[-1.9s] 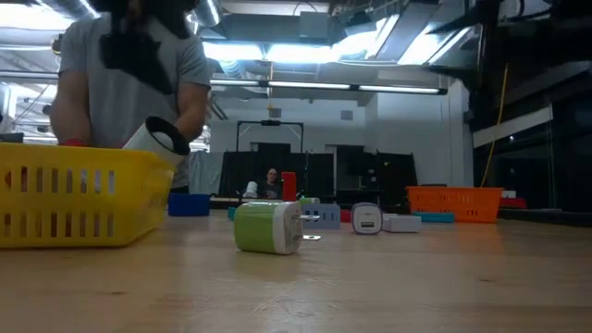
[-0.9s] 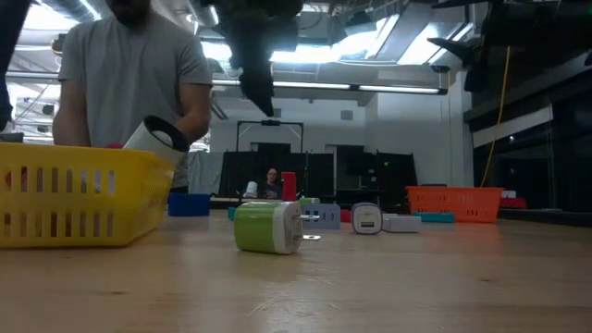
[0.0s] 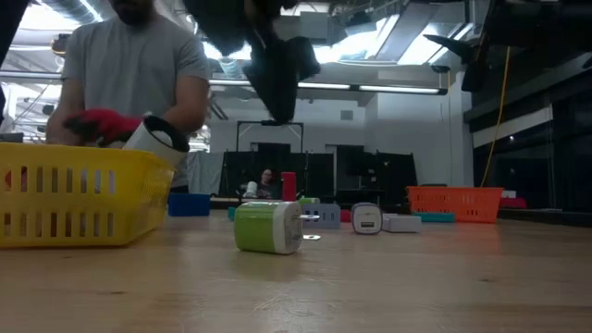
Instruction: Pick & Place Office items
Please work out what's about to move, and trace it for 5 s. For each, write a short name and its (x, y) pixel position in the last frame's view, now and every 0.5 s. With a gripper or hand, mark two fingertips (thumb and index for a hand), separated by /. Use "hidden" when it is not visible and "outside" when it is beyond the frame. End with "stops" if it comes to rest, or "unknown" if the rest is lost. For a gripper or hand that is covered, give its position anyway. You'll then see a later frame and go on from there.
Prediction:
green and white wall charger: (268, 228) (265, 224) (259, 224) (279, 157) (204, 83) hidden hidden hidden hidden hidden hidden
hand on the left: outside (55, 140)/(49, 154) (40, 141)/(28, 148) (34, 135)/(25, 144) (44, 130)/(24, 137) (60, 147)/(46, 158) (77, 162)/(70, 176) (96, 150)/(87, 165) (93, 140)/(77, 151) (86, 139)/(76, 153) (87, 140)/(80, 154)
hand on the right: (81, 140)/(64, 125) (68, 144)/(60, 152) (67, 143)/(64, 154) (75, 138)/(70, 150) (77, 134)/(67, 142) outside outside (97, 141)/(95, 154) (110, 139)/(109, 153) stops
robot's left gripper: (283, 122)/(235, 61) (280, 237)/(256, 239) (277, 236)/(271, 236) (311, 151)/(313, 138) (222, 92)/(217, 77) (140, 155)/(127, 147) (140, 200)/(131, 197) (163, 156)/(151, 138) (266, 98)/(273, 75) (288, 135)/(292, 132) (311, 164)/(310, 168)
robot's right gripper: (430, 3)/(423, 35) (430, 1)/(422, 34) (428, 7)/(421, 40) (428, 7)/(421, 40) (427, 8)/(421, 42) (426, 12)/(420, 45) stops

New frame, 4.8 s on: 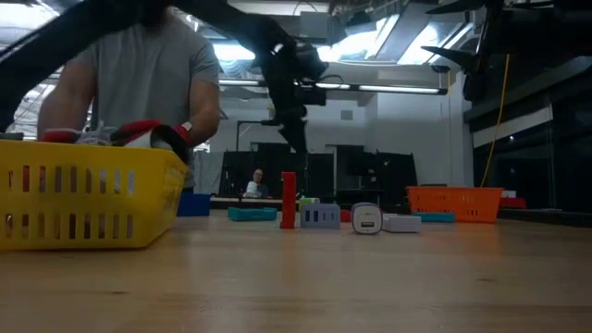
green and white wall charger: (309, 205) (309, 205) (309, 205) (309, 205) (311, 205) (312, 205) (313, 205) (317, 191) (319, 150) hidden hidden
hand on the left: (81, 139)/(76, 154) (99, 143)/(90, 156) (98, 146)/(87, 158) outside outside outside outside outside outside outside outside
hand on the right: (111, 137)/(110, 150) (102, 137)/(99, 151) (92, 141)/(90, 152) outside (51, 142)/(40, 138) outside outside outside outside outside outside
robot's left gripper: (306, 154)/(305, 157) (302, 193)/(300, 200) (315, 194)/(311, 200) (304, 210)/(302, 212) (309, 204)/(309, 206) (313, 202)/(314, 202) (310, 208)/(310, 208) (314, 191)/(316, 191) (309, 158)/(311, 155) (324, 48)/(327, 38) outside
robot's right gripper: (426, 15)/(420, 48) (427, 9)/(420, 43) (427, 9)/(420, 43) (427, 11)/(420, 45) (426, 12)/(420, 46) (427, 11)/(420, 45) (427, 10)/(420, 45) (427, 10)/(420, 45) (427, 9)/(420, 44) (428, 6)/(420, 41) outside/(422, 35)

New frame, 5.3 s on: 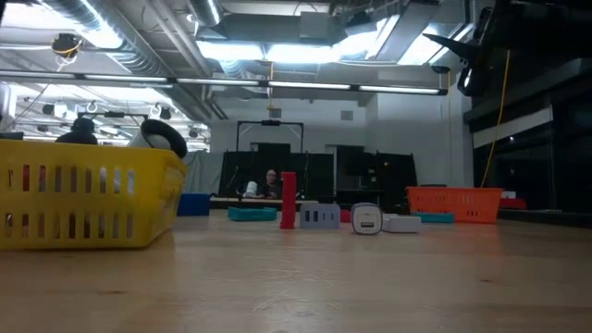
green and white wall charger: hidden hidden (97, 118) (121, 144) (142, 153) stops
yellow plastic basket: (84, 196) (84, 196) (84, 196) (96, 194) stops
robot's left gripper: outside outside (81, 126)/(95, 114) (109, 148)/(124, 140) (107, 163)/(135, 150) (179, 71)/(192, 34) (243, 121)/(250, 107) (303, 160)/(298, 156) (326, 165)/(315, 155) (332, 174)/(334, 157) (319, 198)/(318, 194)
robot's right gripper: outside/(422, 35) (430, 1)/(421, 37) (428, 8)/(421, 44) (428, 9)/(421, 45) (429, 8)/(421, 44) (429, 8)/(421, 44) (423, 31)/(420, 66) (423, 30)/(420, 65) (423, 29)/(420, 64) (424, 23)/(420, 58) (424, 23)/(419, 58)

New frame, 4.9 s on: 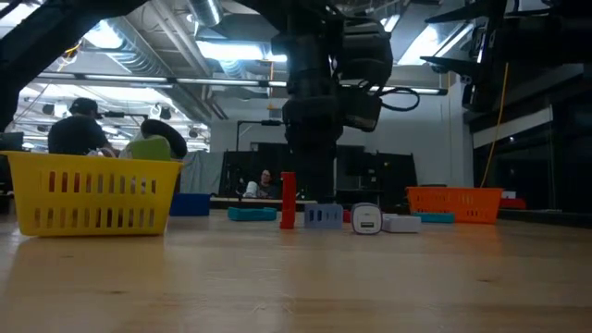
gray four-port USB charger: (324, 216) (320, 213) (316, 209) (313, 205) (325, 190) (333, 159) (324, 80) hidden hidden hidden (116, 68)
robot's left gripper: (321, 202)/(320, 199) (330, 186)/(335, 179) (331, 200)/(338, 195) (317, 238)/(318, 241) (319, 235)/(319, 241) (346, 176)/(352, 177) (329, 76)/(340, 65) outside outside (182, 15)/outside (119, 112)/(153, 94)

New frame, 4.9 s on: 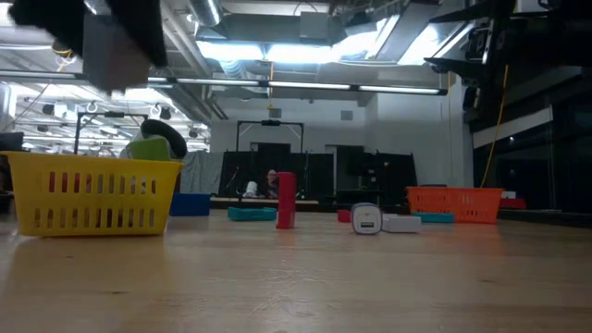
green and white wall charger: (145, 154) (145, 154) (136, 167) (140, 167) hidden hidden hidden hidden hidden hidden hidden
gray four-port USB charger: (116, 54) (118, 126) (96, 149) (106, 163) stops
robot's left gripper: (127, 89)/(161, 71) (123, 148)/(153, 140) (105, 176)/(134, 166) (108, 160)/(141, 143) (147, 88)/(175, 49) (281, 93)/(312, 57) (319, 159)/(366, 136) (338, 174)/(389, 154) (351, 198)/(409, 178) (355, 200)/(414, 178) (350, 230)/(410, 214)
robot's right gripper: (429, 22)/(424, 59) (429, 22)/(424, 59) (429, 20)/(423, 57) (428, 21)/(423, 57) (427, 20)/(422, 56) (425, 20)/(420, 55) (424, 24)/(420, 59) (428, 19)/(422, 55) (430, 2)/(421, 37) outside/(452, 11) outside/(452, 13)

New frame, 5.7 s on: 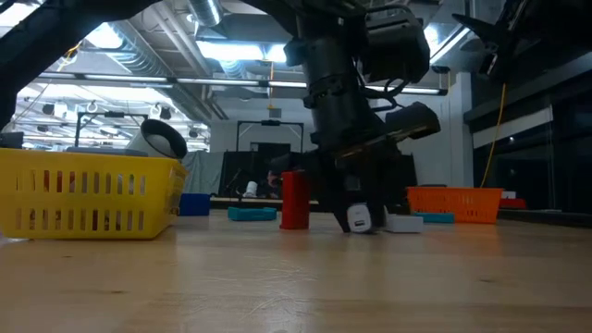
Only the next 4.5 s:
white and purple USB charger: (360, 217) (419, 136) (429, 78) hidden hidden hidden (129, 79) (127, 101) (123, 130) (146, 154)
tall red block: (295, 201) (319, 202) stops
robot's left gripper: (353, 234)/(376, 230) (417, 147)/(438, 135) (429, 11)/outside outside outside (119, 42)/(140, 33) (105, 104)/(124, 92) (109, 108)/(125, 93) (83, 130)/(108, 107) (252, 33)/outside
robot's right gripper: outside/(452, 15) outside/(451, 17) outside/(451, 18) outside/(451, 19) outside/(450, 23) outside/(449, 26) outside/(448, 27) outside/(449, 26) outside/(449, 25) outside

